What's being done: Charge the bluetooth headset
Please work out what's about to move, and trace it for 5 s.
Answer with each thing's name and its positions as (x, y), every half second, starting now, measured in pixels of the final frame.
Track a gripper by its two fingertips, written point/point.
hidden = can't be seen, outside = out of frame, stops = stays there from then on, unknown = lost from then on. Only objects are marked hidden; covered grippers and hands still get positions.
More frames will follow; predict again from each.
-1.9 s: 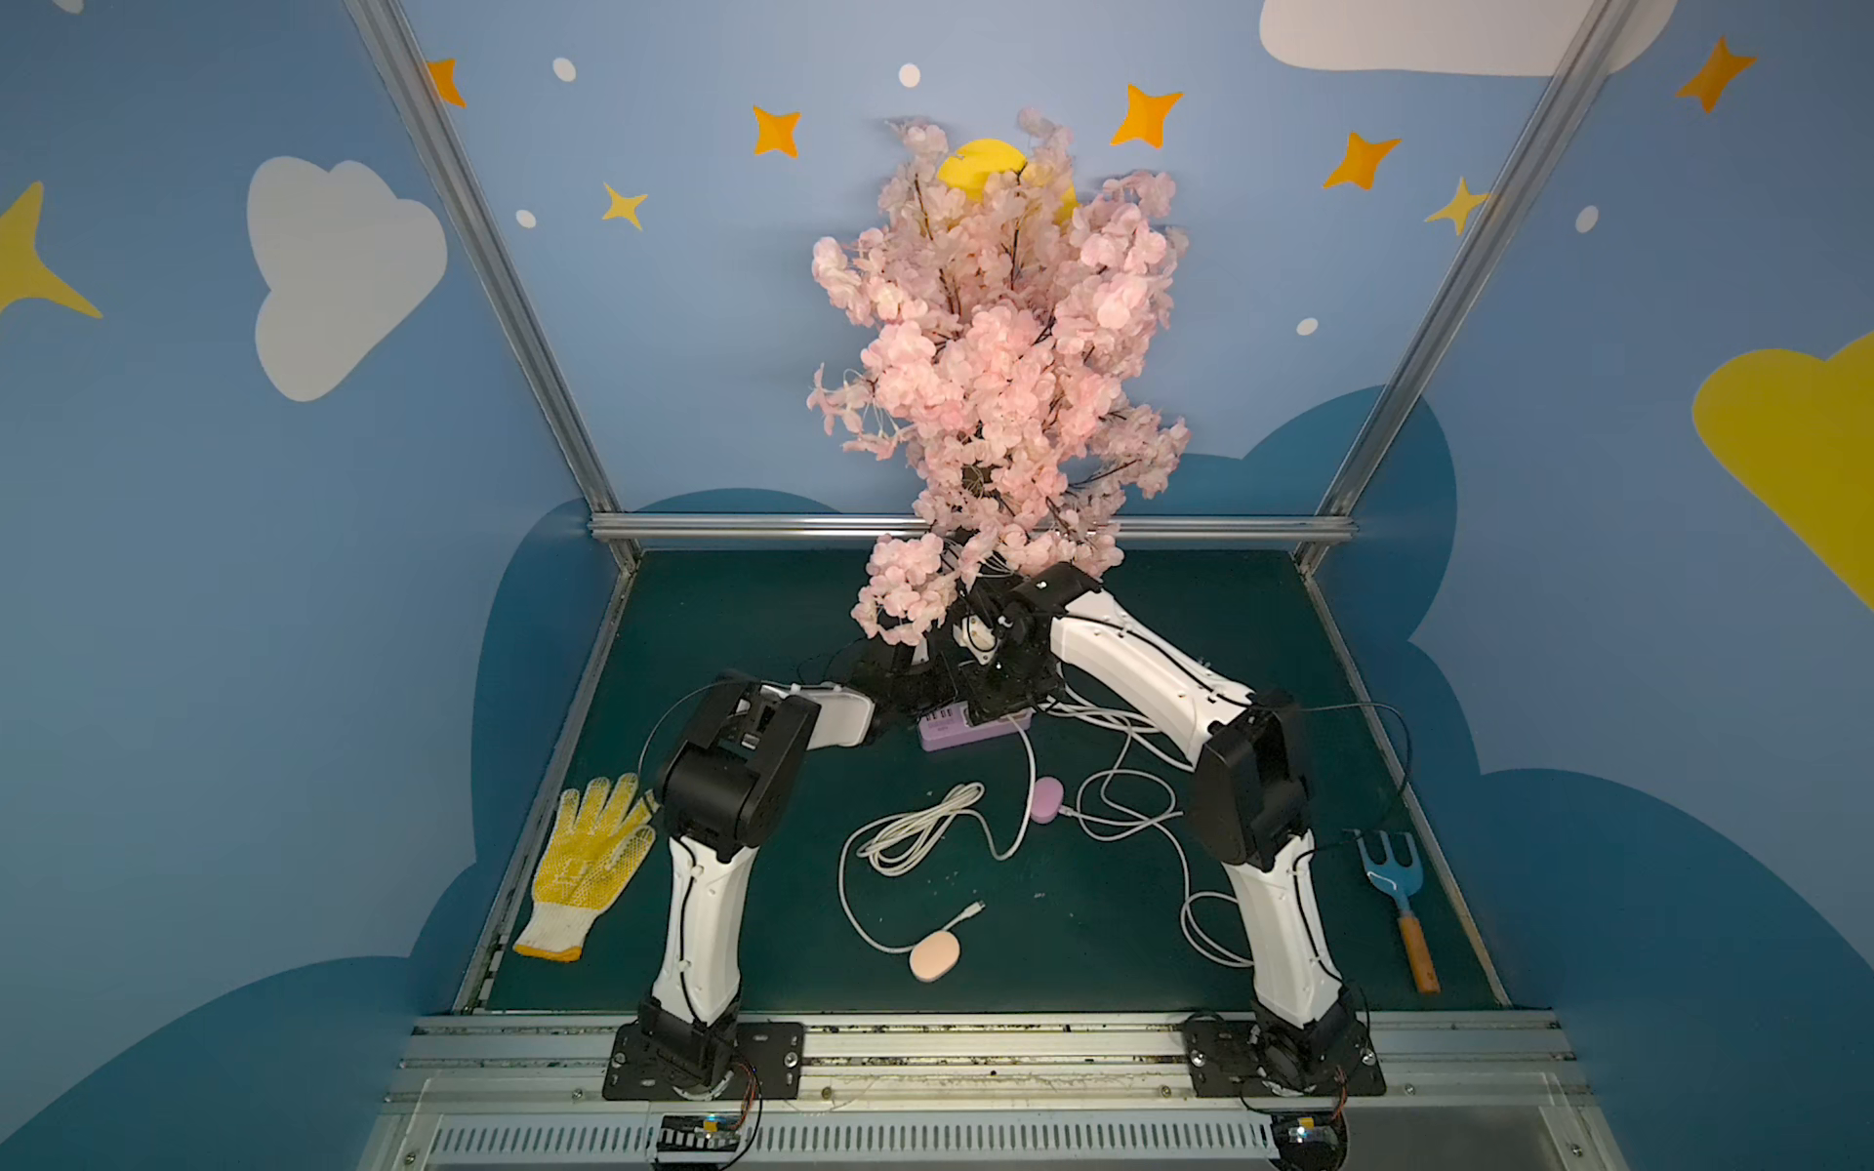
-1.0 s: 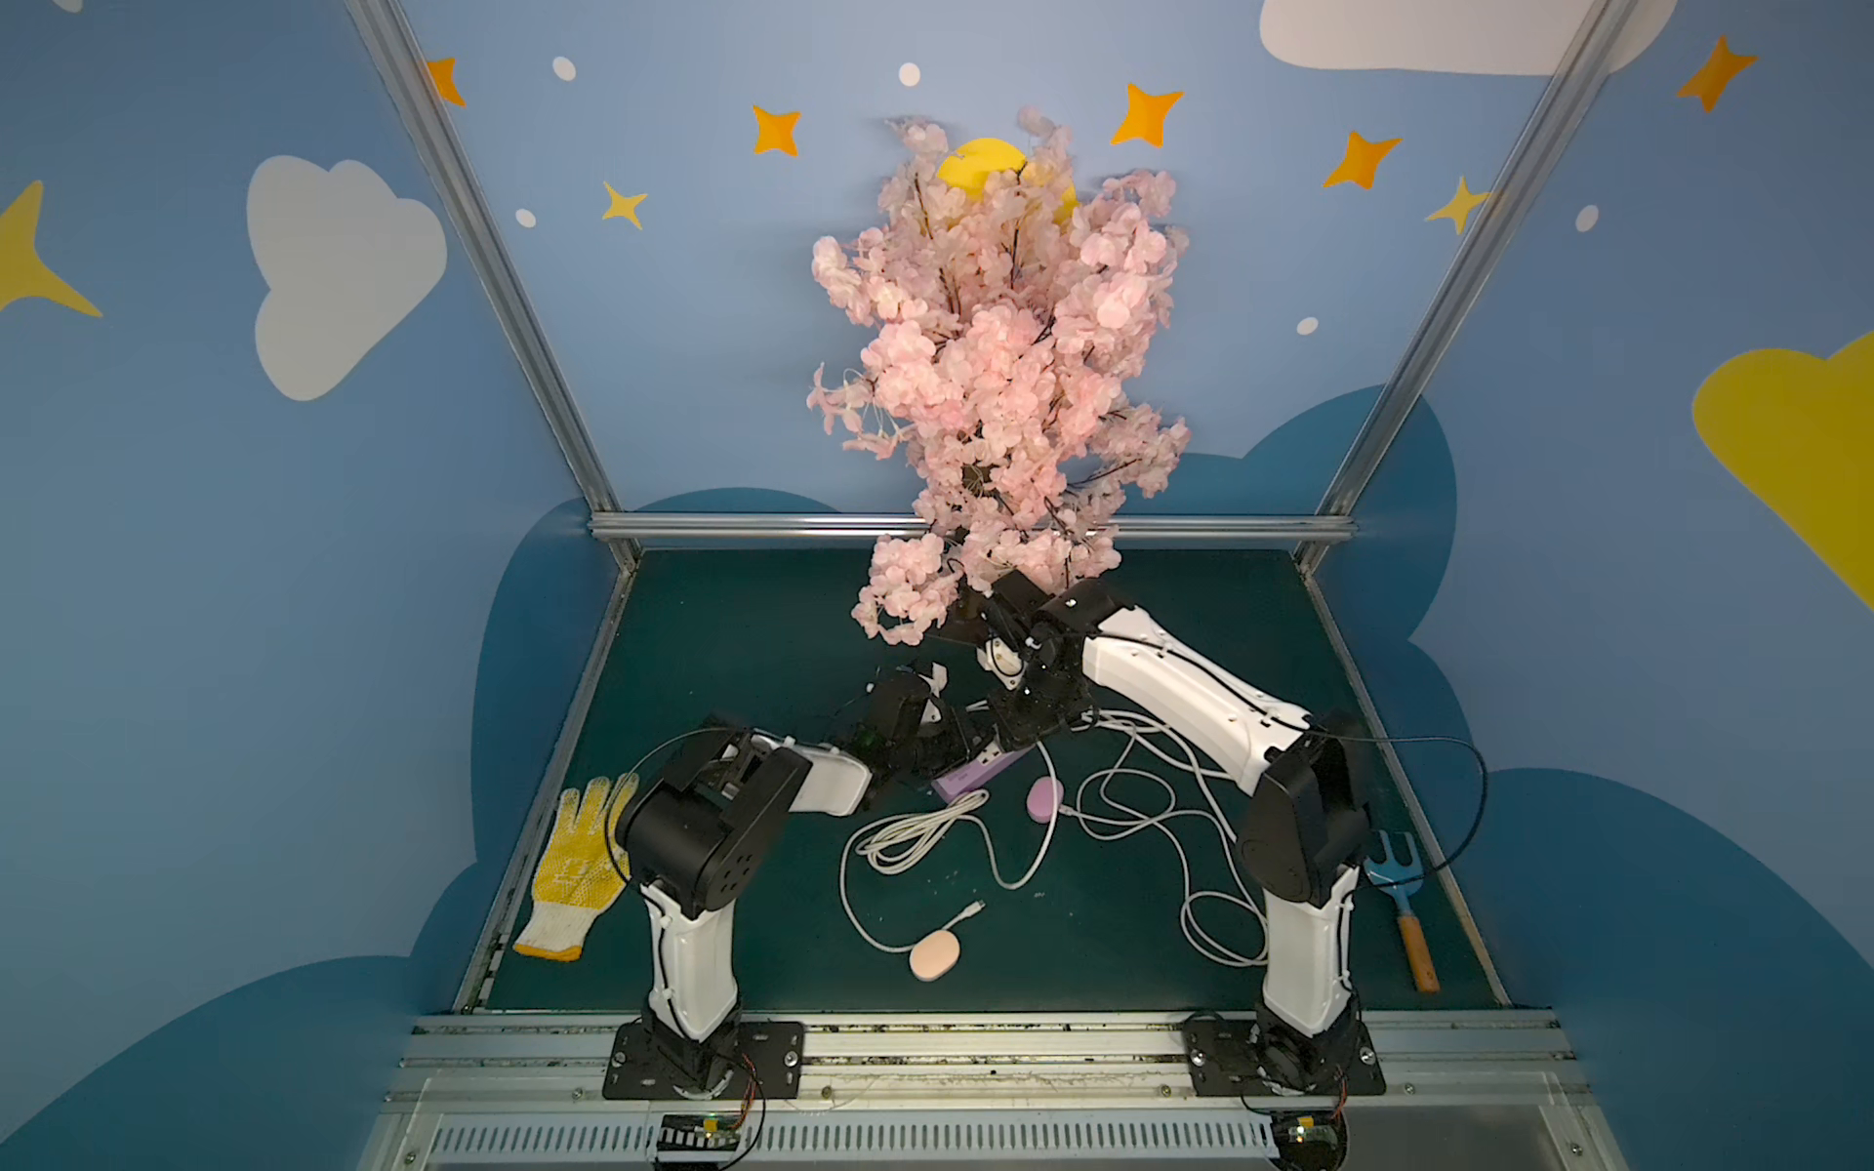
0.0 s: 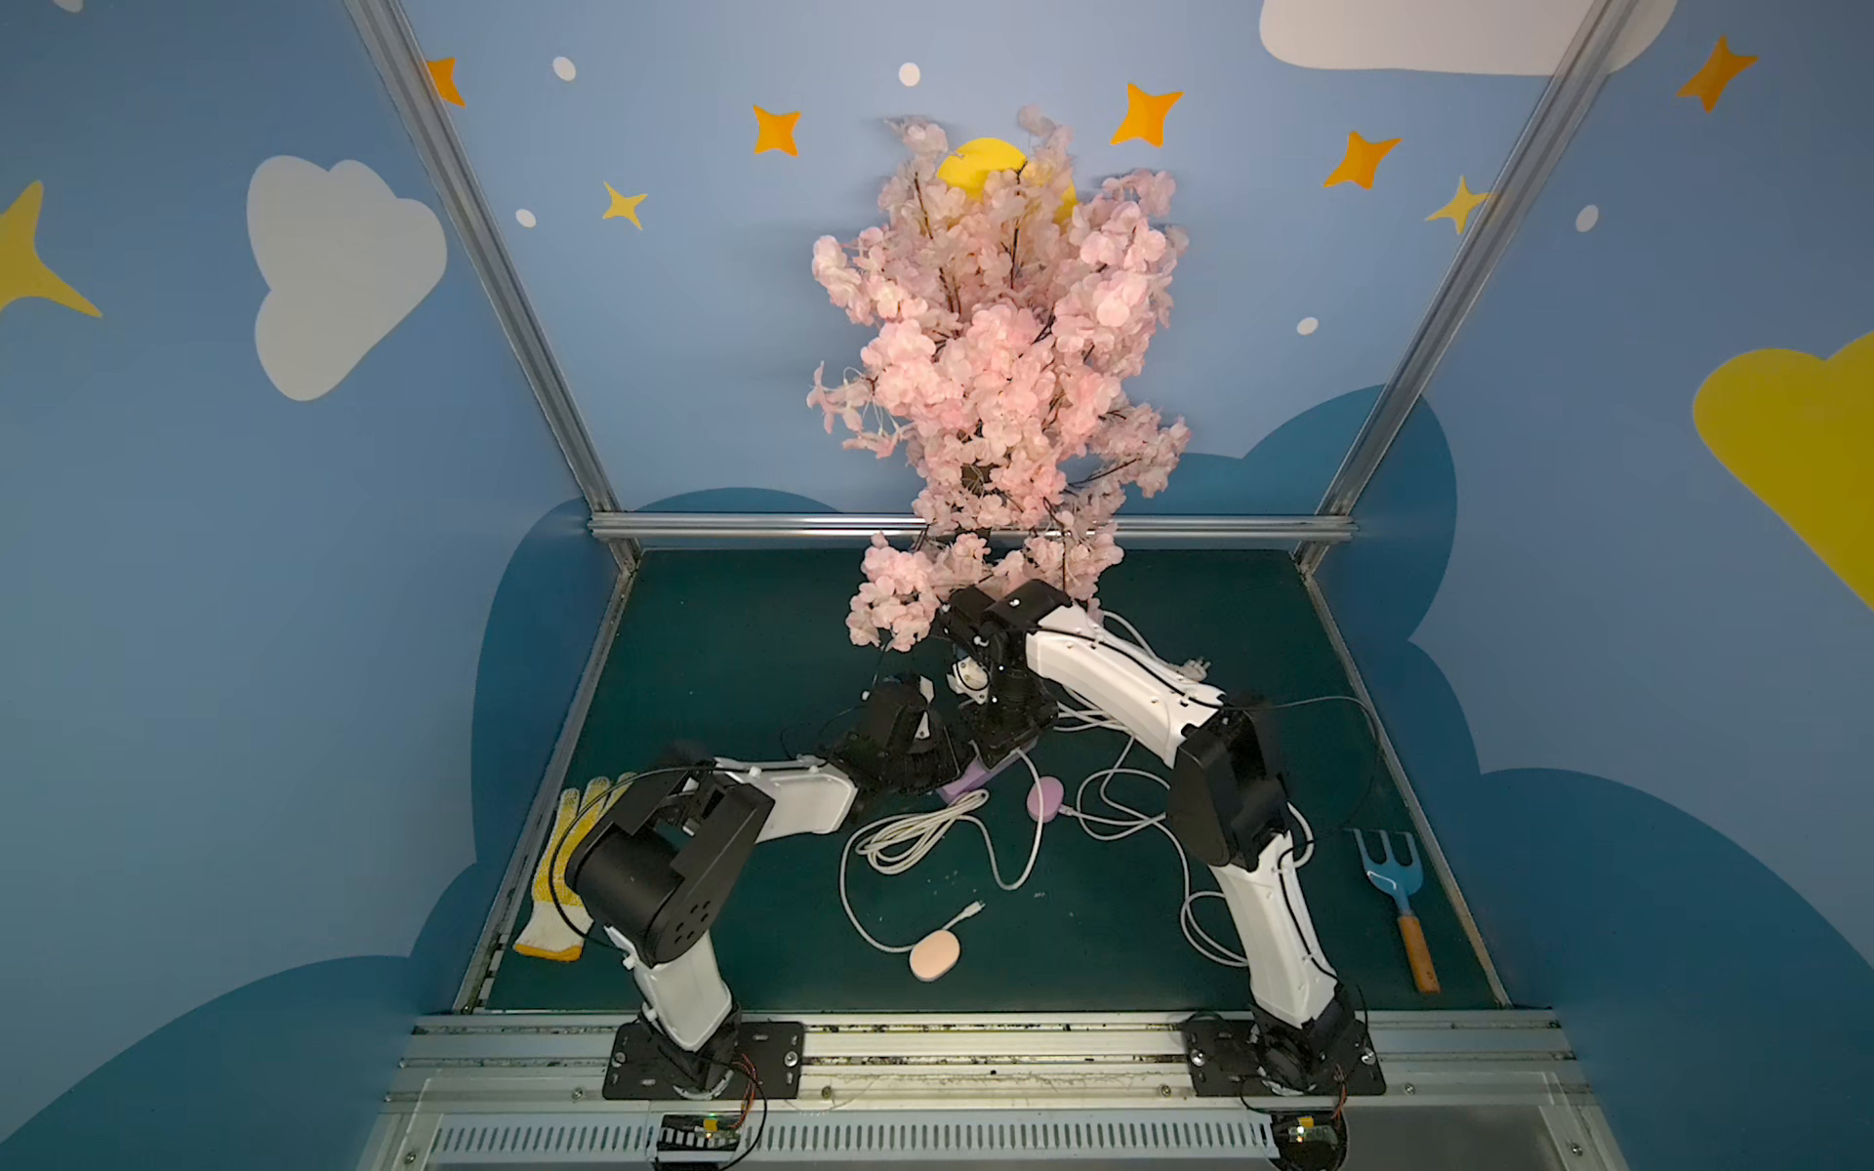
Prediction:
right gripper: (984, 752)/(1016, 741) (984, 752)/(1016, 741) (984, 752)/(1016, 741) (984, 752)/(1016, 741) (981, 752)/(1013, 741) (984, 752)/(1016, 738) (984, 752)/(1016, 738) (978, 746)/(1019, 731) (968, 737)/(1024, 722) (962, 711)/(1018, 701) (982, 727)/(1016, 748)

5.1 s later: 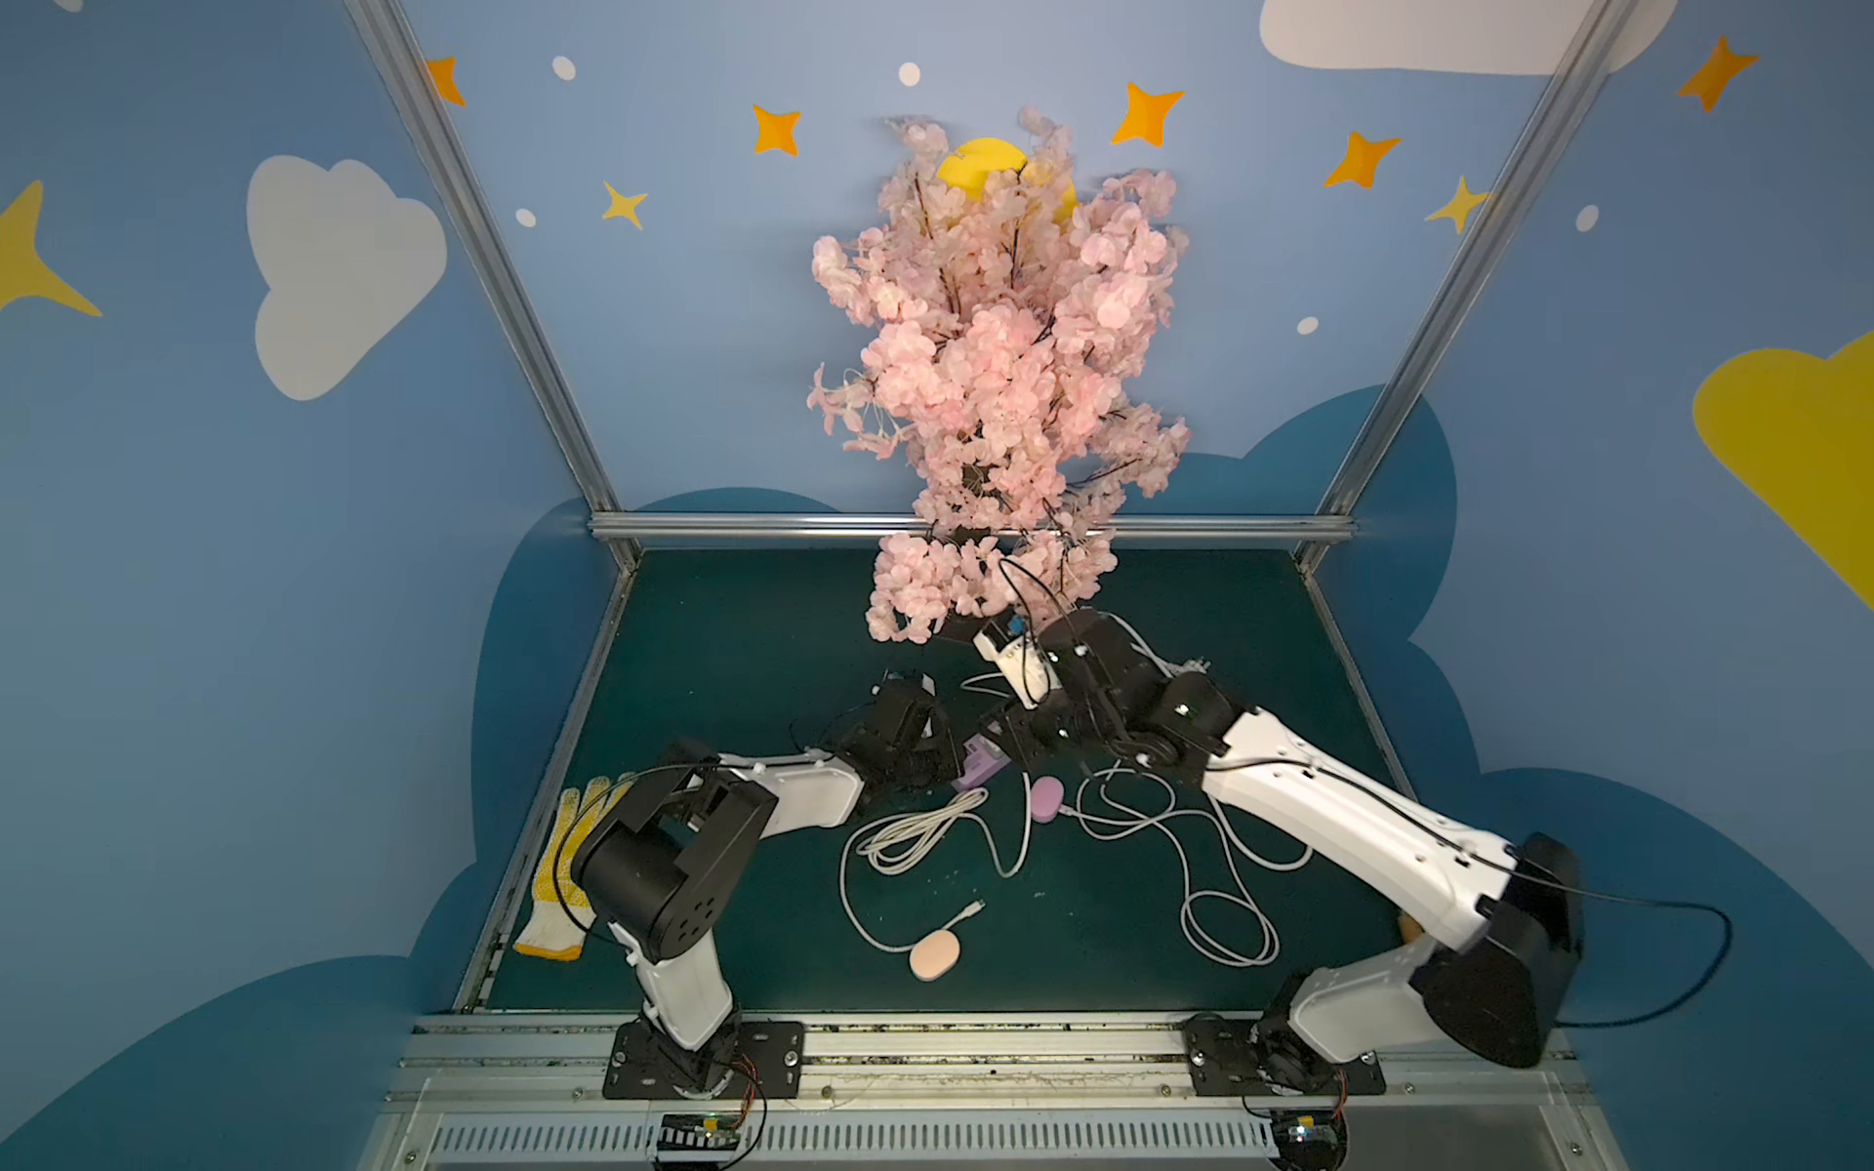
right gripper: (987, 732)/(1016, 761) (1007, 754)/(1029, 783) (1016, 756)/(1035, 784) (1006, 747)/(1029, 771) (1013, 747)/(1034, 773) (1015, 738)/(1034, 761) stops

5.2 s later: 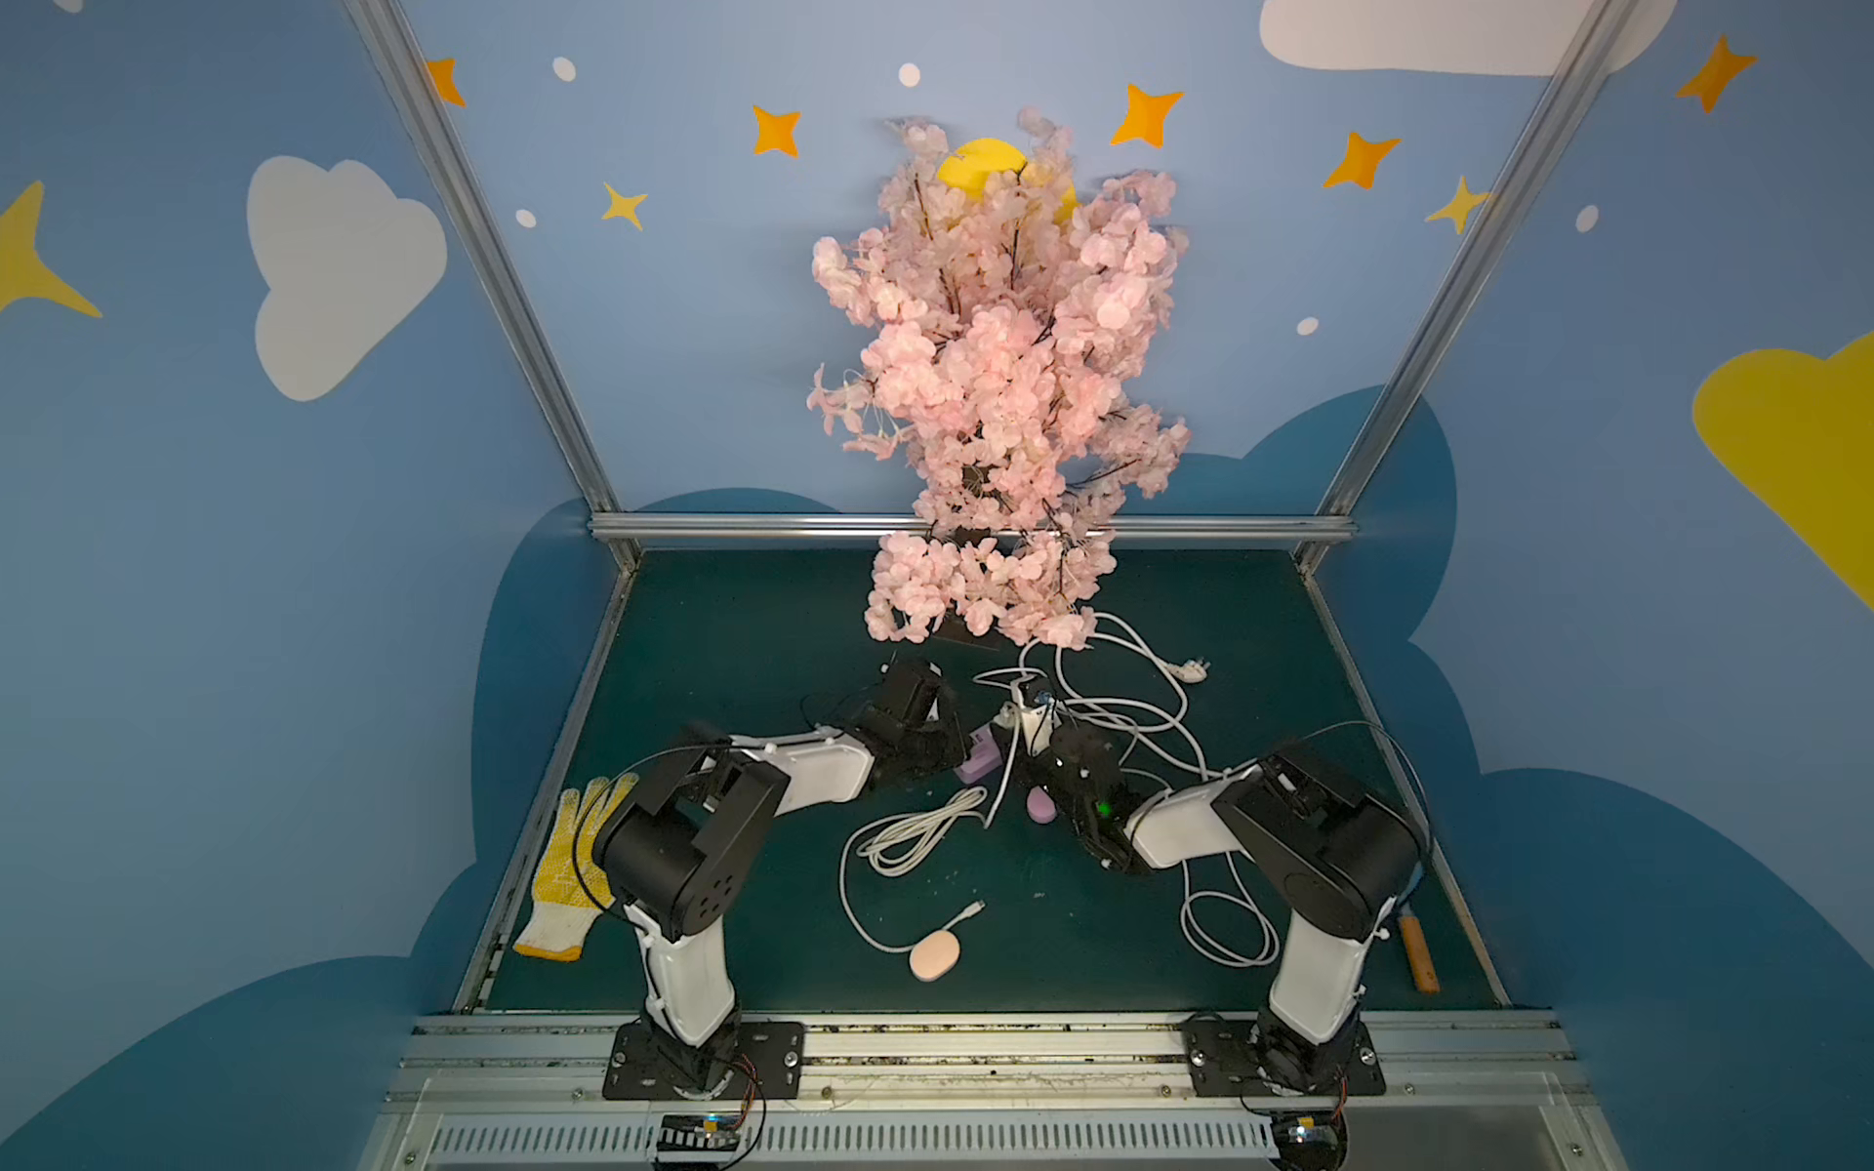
right gripper: (1013, 726)/(1037, 729) (1022, 735)/(1045, 735) (987, 799)/(1001, 828) (1066, 814)/(1080, 847) (1093, 798)/(1106, 834) (1044, 744)/(1055, 778) (1015, 718)/(1024, 747) (1014, 720)/(1023, 749) (1020, 727)/(1029, 756) (1022, 729)/(1031, 758) (1043, 745)/(1052, 779)

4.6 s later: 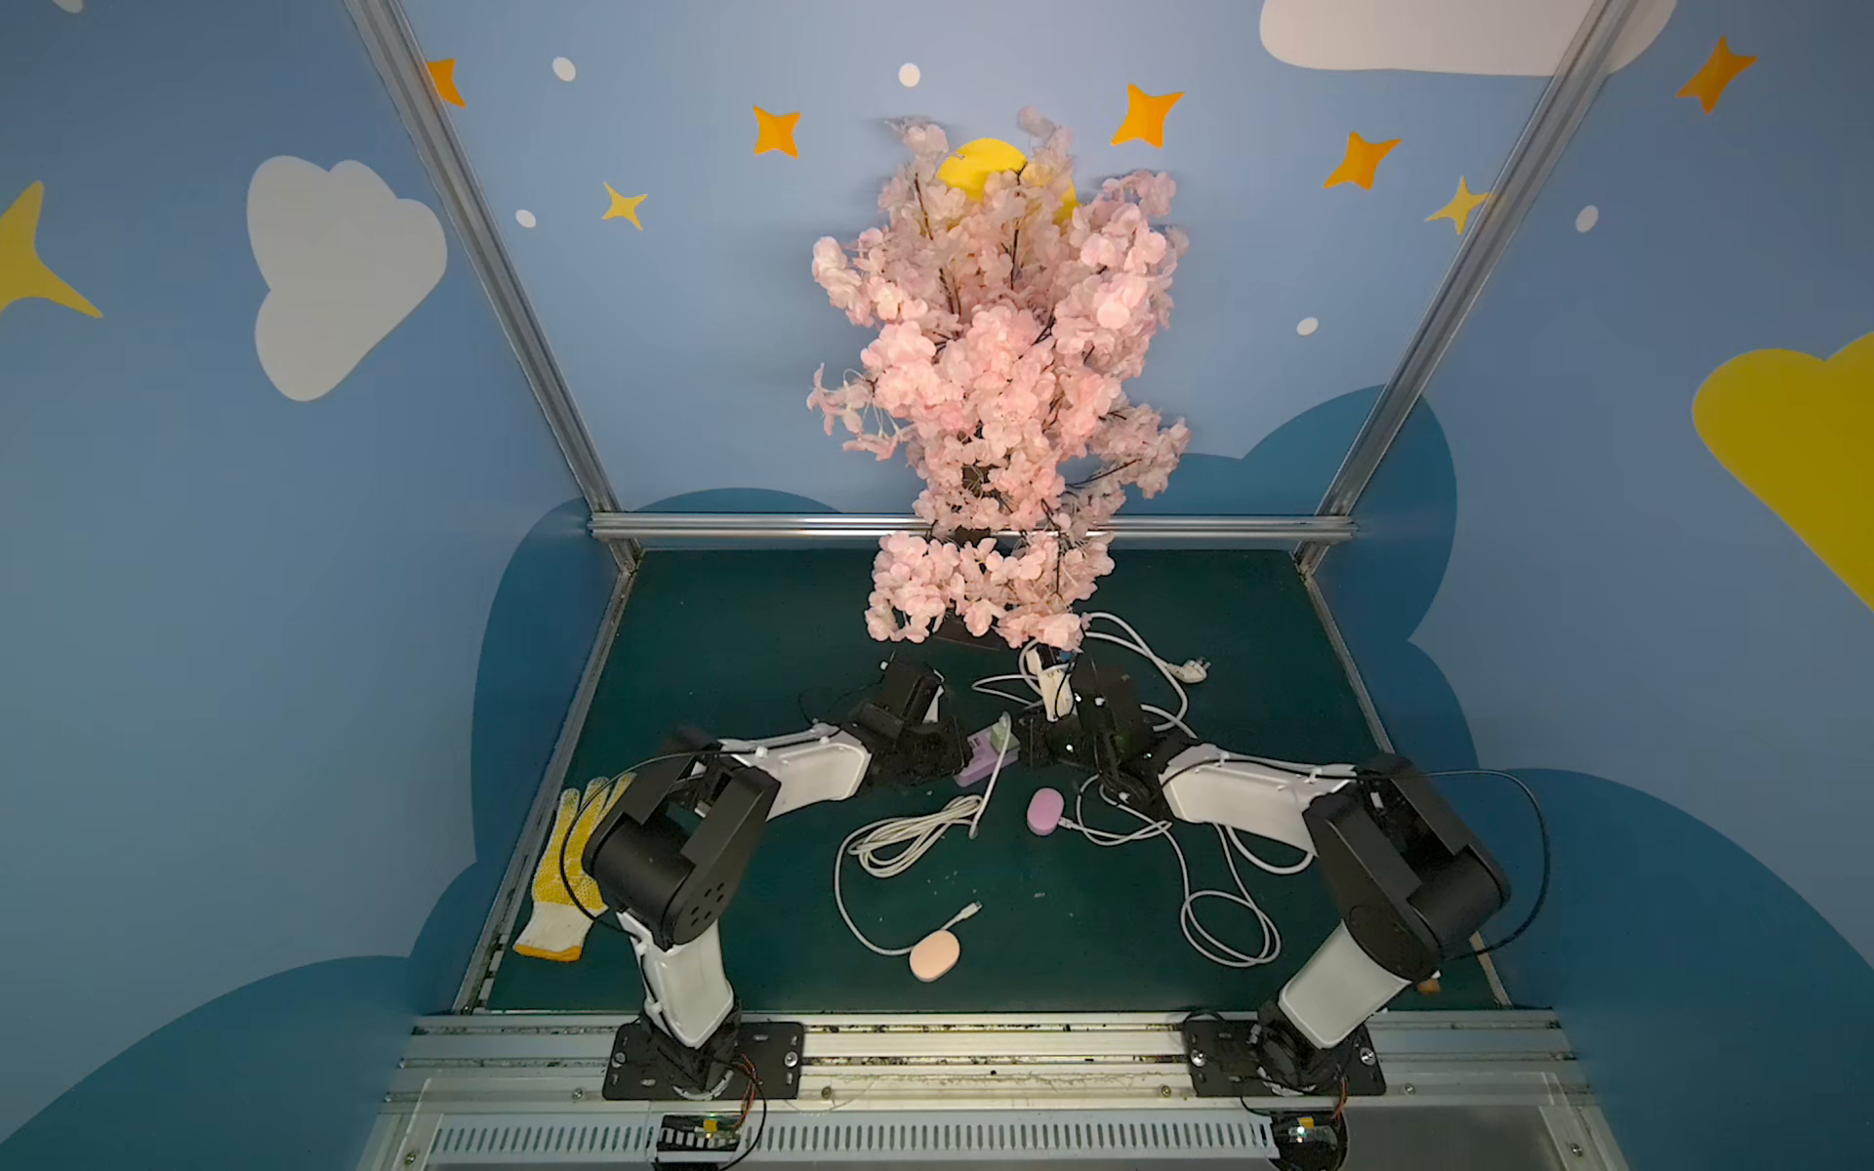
coiled white charging cable: (914, 840) (914, 840) (914, 840) (914, 840) (914, 840) (914, 840) (909, 834) (900, 811) (900, 790) stops
left gripper: (966, 749)/(963, 776) (963, 747)/(960, 776) (906, 741)/(911, 776) (849, 736)/(862, 776) (819, 749)/(829, 787) (805, 766)/(811, 802) (811, 792)/(813, 825) (821, 809)/(821, 838) (816, 793)/(819, 824) (774, 766)/(789, 796) (765, 762)/(783, 795)
right gripper: (1022, 729)/(1031, 758) (1048, 749)/(1057, 785) (992, 819)/(999, 848) (937, 888)/(940, 912) (886, 869)/(891, 897) (892, 868)/(902, 892) (899, 866)/(918, 888) (884, 847)/(909, 867) (868, 831)/(892, 851) stops

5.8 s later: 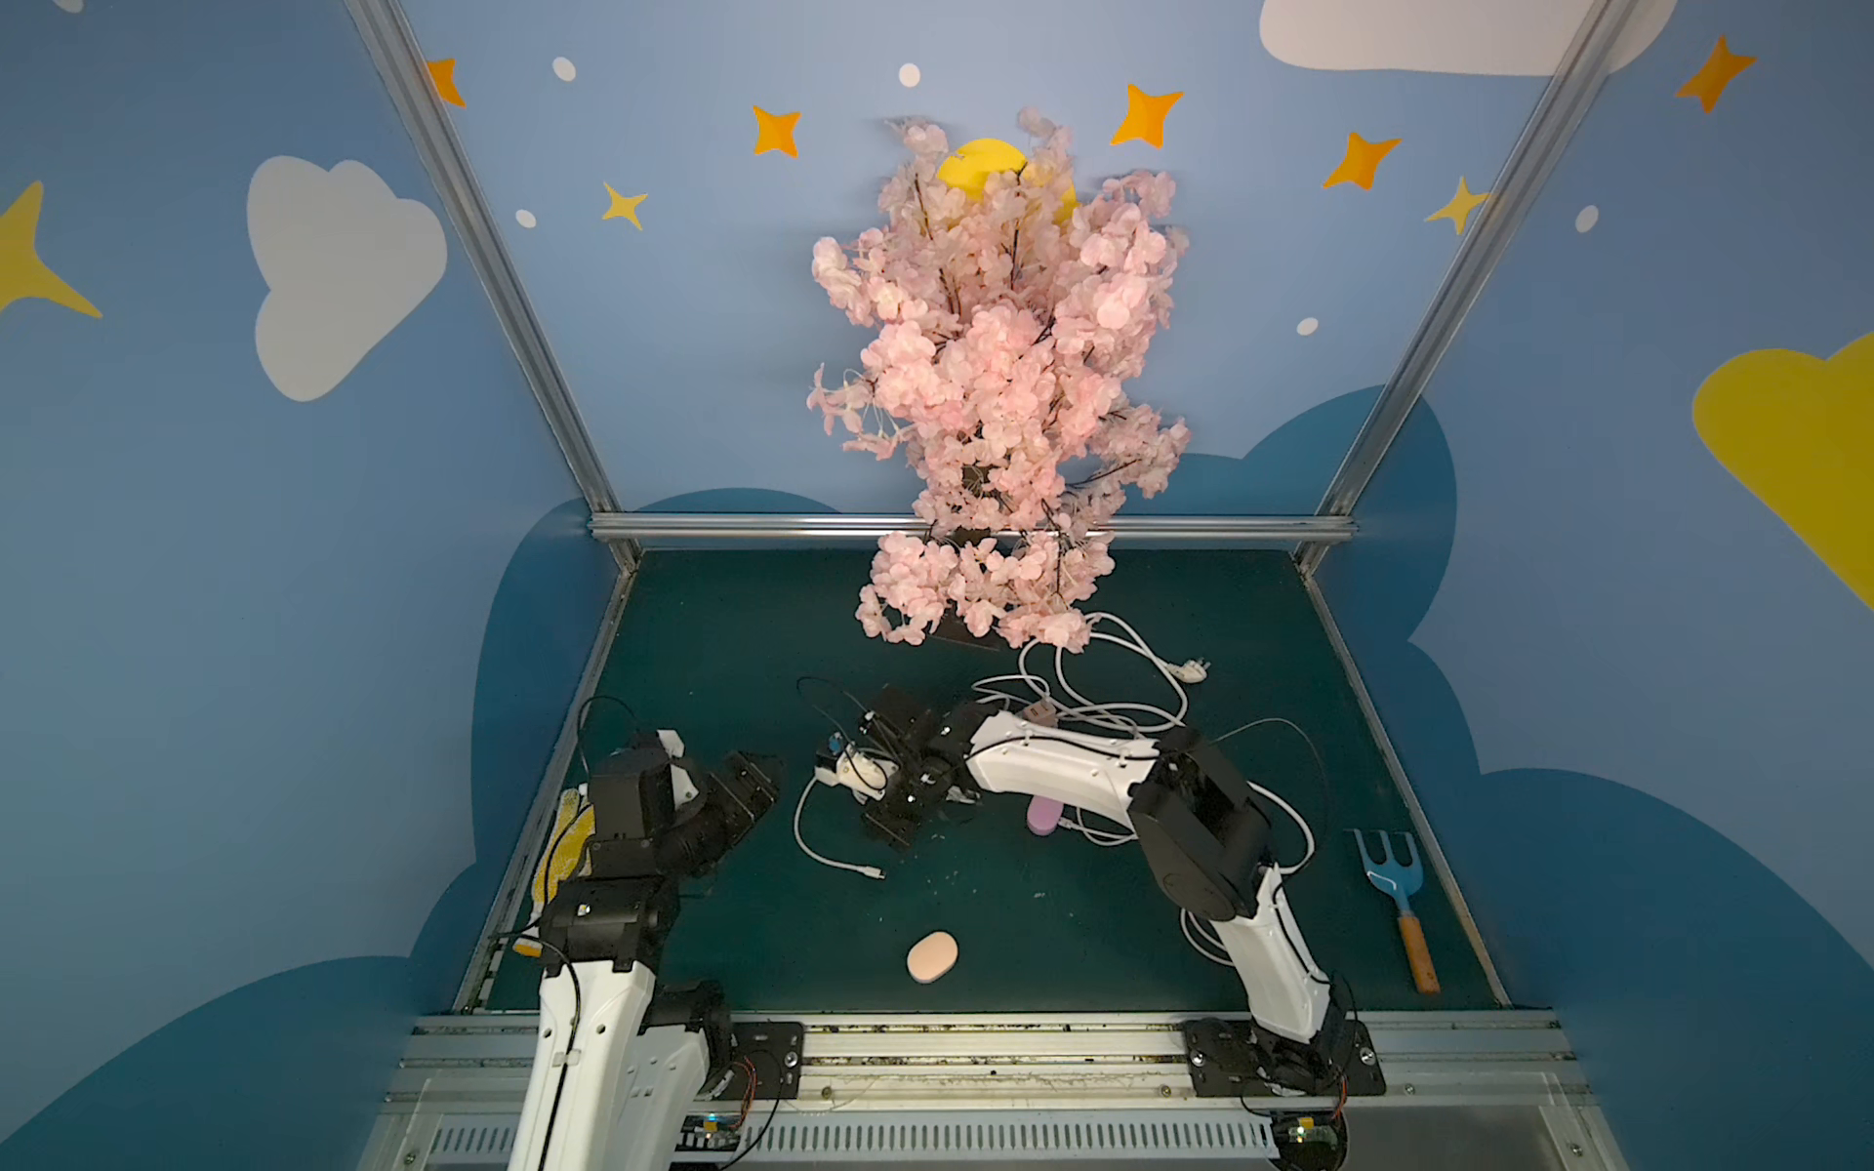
right gripper: (864, 823)/(893, 846) (847, 818)/(881, 838) (848, 880)/(881, 901) (840, 878)/(876, 901) (845, 861)/(878, 883) (858, 849)/(887, 869) (837, 882)/(870, 902) (827, 879)/(863, 901) (837, 867)/(872, 889) (852, 837)/(881, 857) (839, 825)/(867, 845)

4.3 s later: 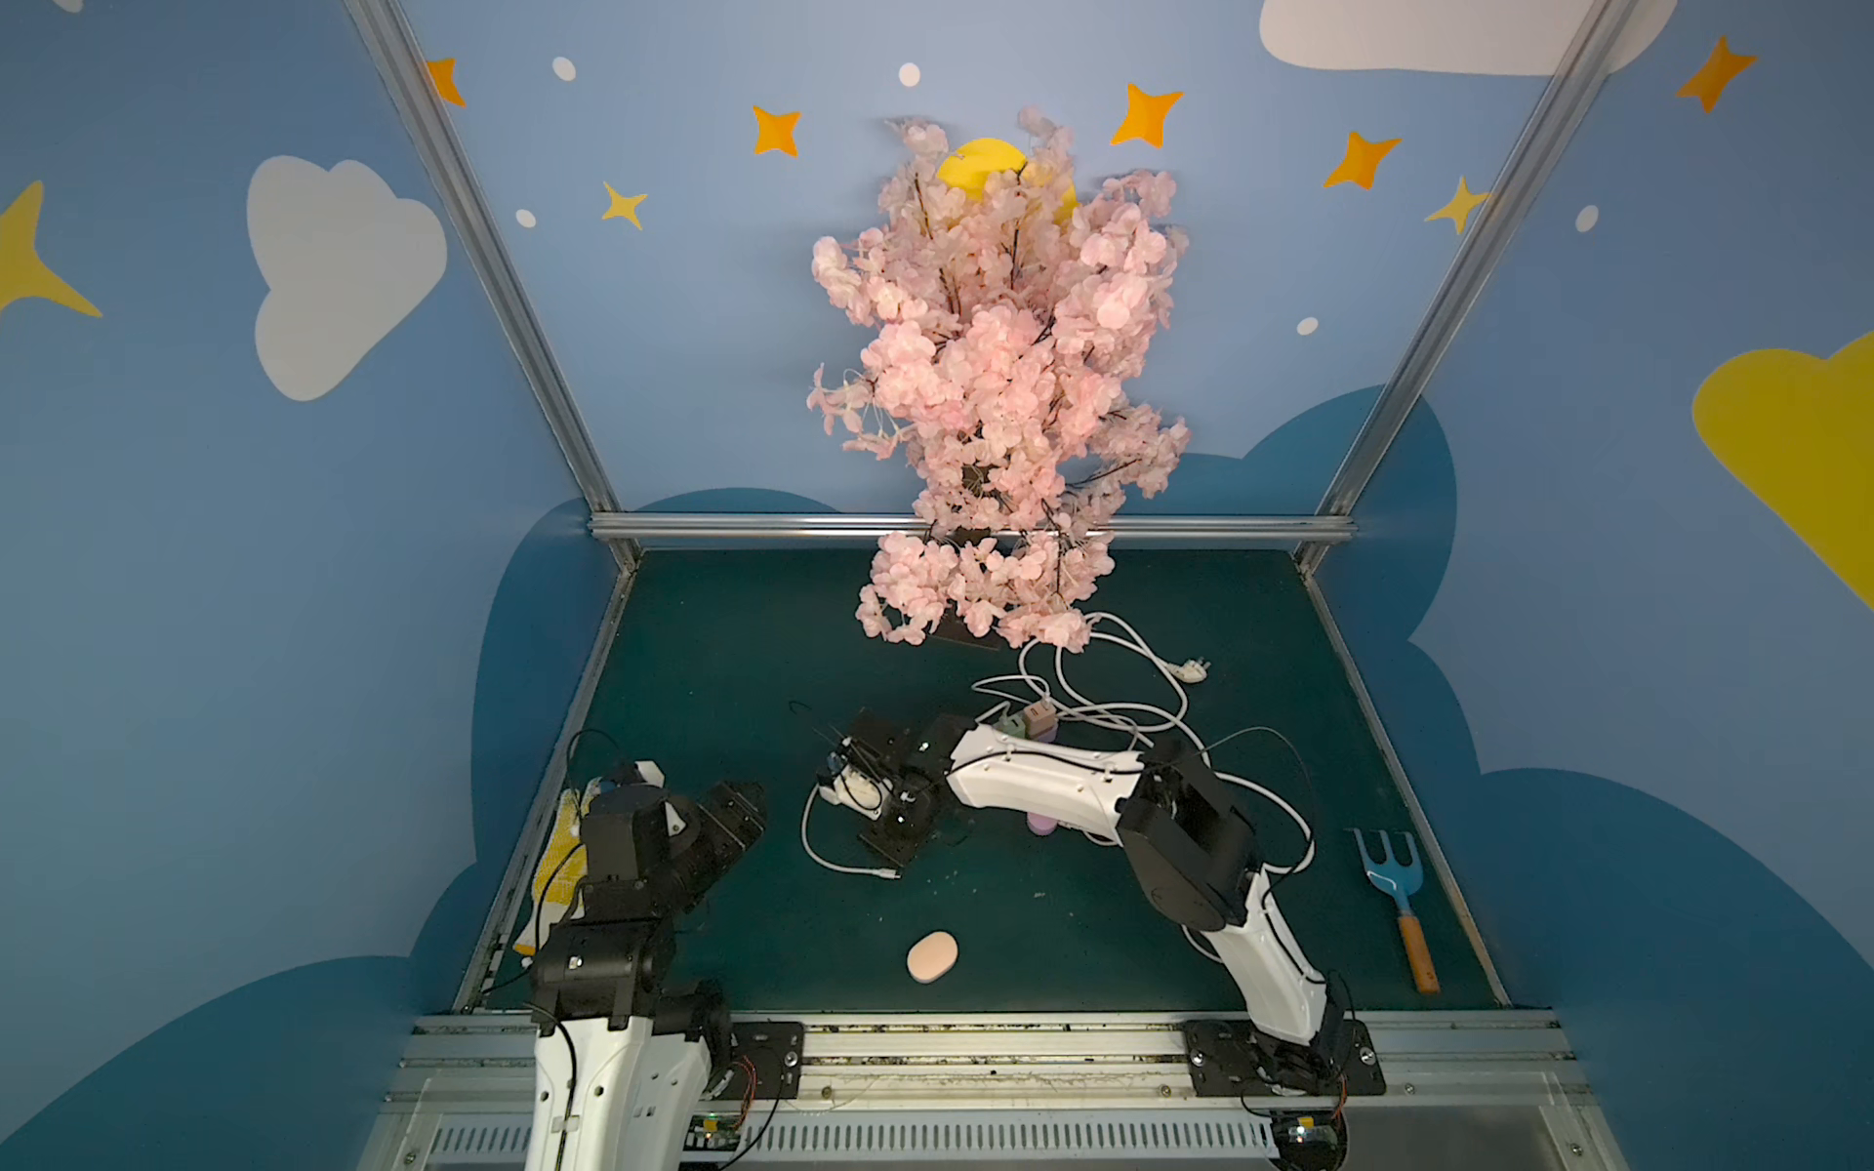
left gripper: (738, 782)/(761, 817) (767, 779)/(782, 808) (786, 754)/(799, 781) (805, 735)/(817, 761) (840, 749)/(840, 776) (849, 764)/(849, 787) (831, 758)/(831, 785) (823, 778)/(825, 808) (814, 797)/(819, 831) stops
right gripper: (864, 846)/(893, 867) (834, 823)/(864, 843) (845, 829)/(872, 847) (843, 796)/(864, 814) (826, 785)/(843, 805) (834, 793)/(852, 814) (831, 802)/(852, 823) (857, 828)/(881, 848) (883, 853)/(911, 874) (889, 866)/(919, 886) (881, 869)/(915, 890)

